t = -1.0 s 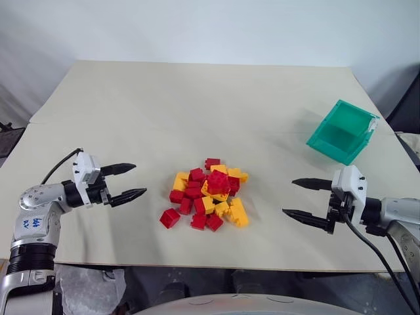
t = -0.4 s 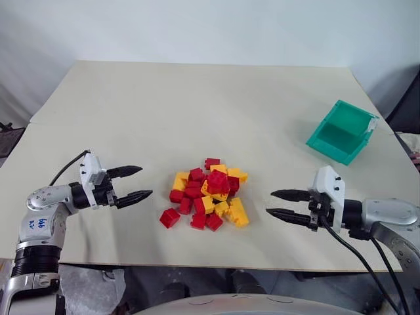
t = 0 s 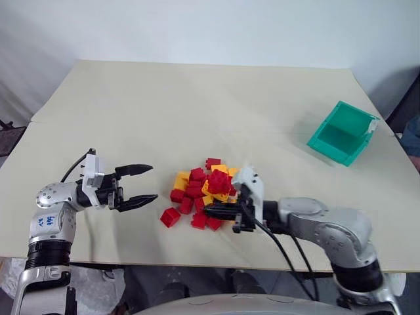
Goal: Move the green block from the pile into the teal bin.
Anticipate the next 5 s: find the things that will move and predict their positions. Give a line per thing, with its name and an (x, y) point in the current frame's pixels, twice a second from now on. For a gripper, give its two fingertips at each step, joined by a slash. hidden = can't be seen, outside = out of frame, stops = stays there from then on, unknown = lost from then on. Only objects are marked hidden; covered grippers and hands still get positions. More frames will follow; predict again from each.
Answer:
green block: hidden (218, 193) (218, 193) (218, 193) (218, 193) (218, 193) (218, 193) (218, 193) (218, 193) (217, 193) (263, 152)
pile of red and yellow blocks: (207, 195) (207, 192) (207, 190) (209, 190) (209, 190) (209, 190) (209, 190) (209, 190) (211, 189) (213, 189) (219, 191)
left gripper: (154, 167)/(158, 196) (154, 165)/(159, 194) (159, 163)/(166, 192) (160, 163)/(168, 191) (159, 162)/(166, 191) (156, 161)/(163, 190) (154, 162)/(161, 191) (154, 163)/(161, 193) (156, 164)/(163, 194) (157, 165)/(165, 196) (187, 152)/(194, 183)
right gripper: (203, 208)/(203, 211) (209, 177)/(209, 179) (222, 176)/(222, 178) (205, 192)/(206, 194) (223, 185)/(221, 195) (260, 174)/(254, 196) (252, 173)/(245, 200) (220, 179)/(219, 203) (214, 185)/(212, 207) (214, 187)/(213, 199) (261, 146)/(260, 158)

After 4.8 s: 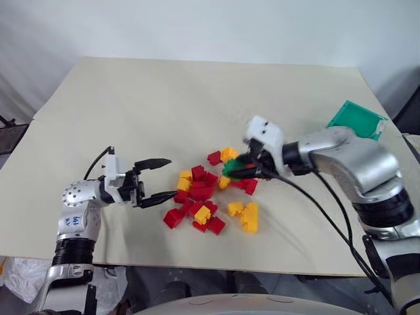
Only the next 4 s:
green block: (233, 169) (307, 128) (352, 104) hidden hidden hidden (352, 118) (342, 129) (335, 136)
left gripper: (172, 161)/(178, 192) (210, 140)/(219, 169) (231, 127)/(243, 156) (226, 125)/(238, 155) (221, 124)/(232, 154) (220, 123)/(231, 153) (218, 123)/(230, 152) stops
right gripper: (233, 160)/(228, 174) (302, 124)/(307, 133) (345, 108)/(355, 114) (349, 116)/(359, 121) (352, 117)/(362, 122) (353, 119)/(362, 124) (351, 115)/(359, 124) (346, 110)/(356, 127) (332, 103)/(352, 127)

